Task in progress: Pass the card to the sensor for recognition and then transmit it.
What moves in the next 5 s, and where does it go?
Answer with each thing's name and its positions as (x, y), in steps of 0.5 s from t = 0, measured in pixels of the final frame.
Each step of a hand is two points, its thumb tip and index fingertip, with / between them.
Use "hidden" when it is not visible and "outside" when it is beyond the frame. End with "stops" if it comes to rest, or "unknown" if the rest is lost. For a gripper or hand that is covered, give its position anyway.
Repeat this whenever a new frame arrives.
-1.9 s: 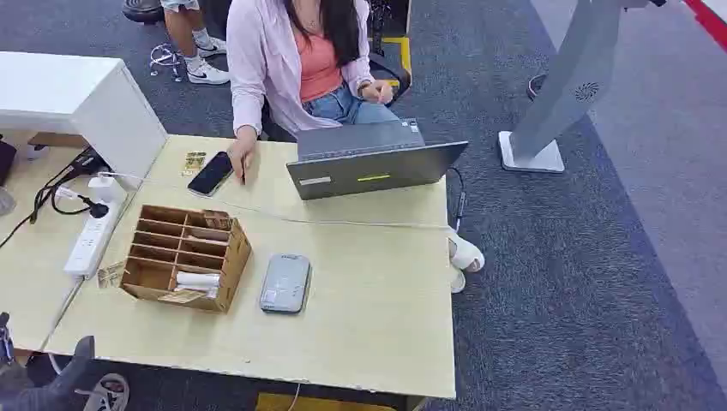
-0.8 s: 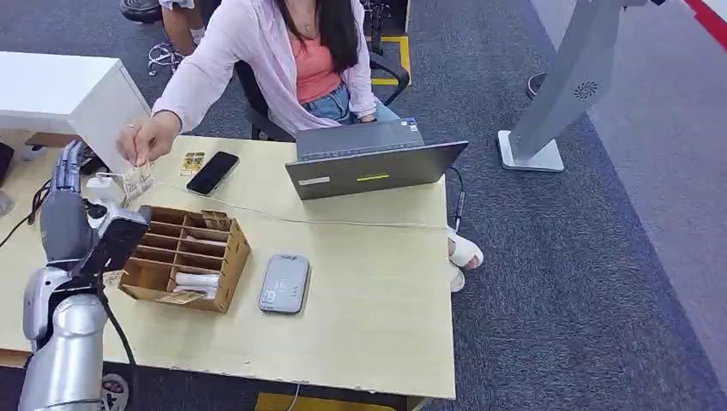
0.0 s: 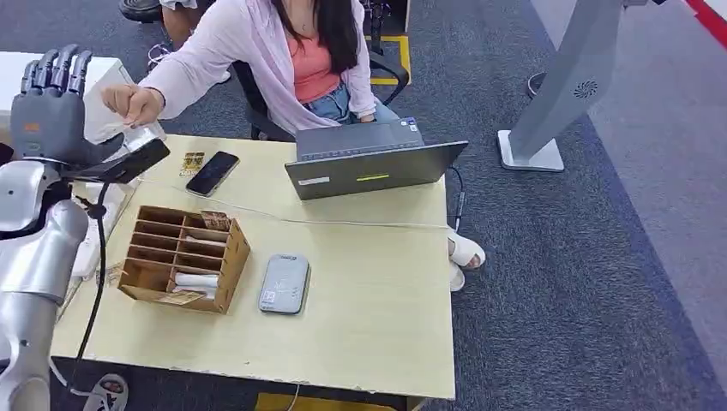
yellow printed card: (115, 128) (88, 111) (79, 98) (118, 112) (187, 144) (235, 176) (269, 209) (291, 251) (296, 268) (296, 268) (249, 194)
robot hand: (122, 136)/(87, 51) (88, 126)/(67, 36) (76, 106)/(69, 65) (115, 118)/(114, 100) (186, 152)/(187, 133) (235, 184)/(238, 166) (268, 215)/(274, 198) (289, 254)/(295, 237) (293, 270)/(302, 253) (293, 270)/(302, 252) (248, 201)/(252, 183)
human hand on the left: (128, 121)/(115, 116) (107, 109)/(94, 102) (154, 106)/(140, 102) (233, 109)/(224, 113) (325, 116)/(328, 129) (363, 119)/(370, 135) stops

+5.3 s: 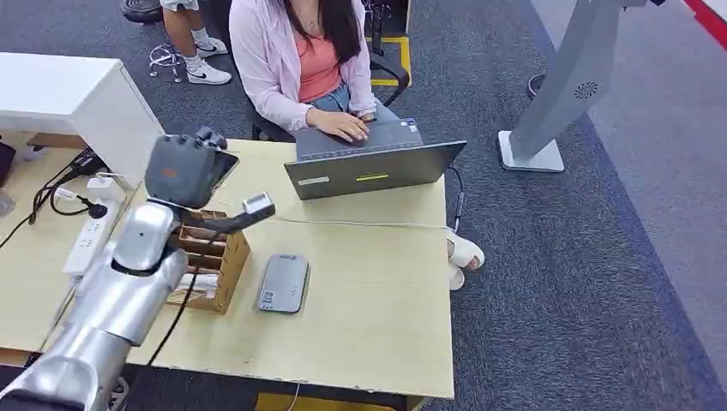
yellow printed card: (220, 150) (124, 91) (201, 140) (255, 176) (267, 186) stops
robot hand: (220, 159)/(223, 141) (119, 100)/(119, 81) (123, 118)/(109, 61) (145, 150)/(122, 74) (194, 221)/(176, 155) (226, 296)/(221, 234) (232, 321)/(232, 255) (224, 323)/(224, 257) (203, 317)/(197, 250) (181, 311)/(167, 244) (180, 314)/(167, 247)
human hand on the left: (362, 121)/(368, 135) (134, 87)/(125, 118) (204, 129)/(198, 144) (257, 160)/(252, 168) (273, 169)/(266, 179) stops
human hand on the right: (360, 116)/(367, 120) (363, 118)/(369, 123) (363, 118)/(369, 123) (363, 118)/(368, 122) (360, 117)/(366, 122) (357, 116)/(367, 127) (353, 114)/(372, 134) stops

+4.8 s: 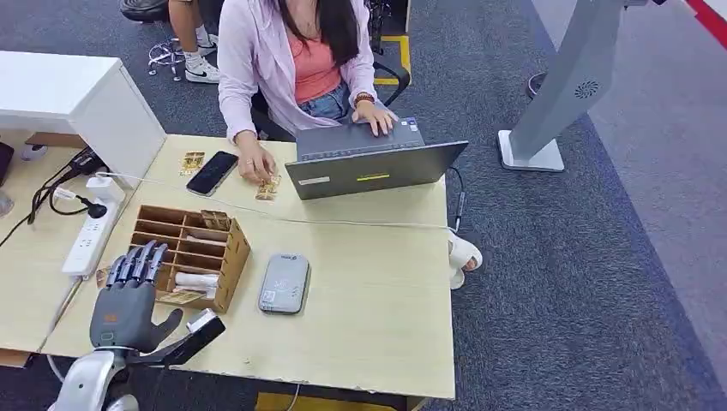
brown printed card: (182, 296) (182, 296) (181, 297) (179, 299) (175, 291) (162, 258) (162, 258) (162, 258) (156, 246) (113, 174) (45, 74)
robot hand: (178, 311)/(165, 244) (183, 318)/(170, 251) (178, 312)/(174, 270) (174, 307)/(178, 288) (167, 296)/(165, 278) (152, 263)/(150, 244) (152, 263)/(150, 244) (152, 263)/(150, 244) (147, 252)/(144, 233) (105, 181)/(101, 160) (31, 79)/(24, 53)
human hand on the left: (275, 171)/(269, 182) (275, 171)/(268, 182) (274, 171)/(268, 182) (274, 171)/(268, 182) (275, 171)/(269, 182) (275, 171)/(269, 182) (258, 173)/(253, 184) (198, 182)/(185, 194) (172, 176)/(151, 200) (183, 183)/(169, 195) (172, 182)/(158, 195)

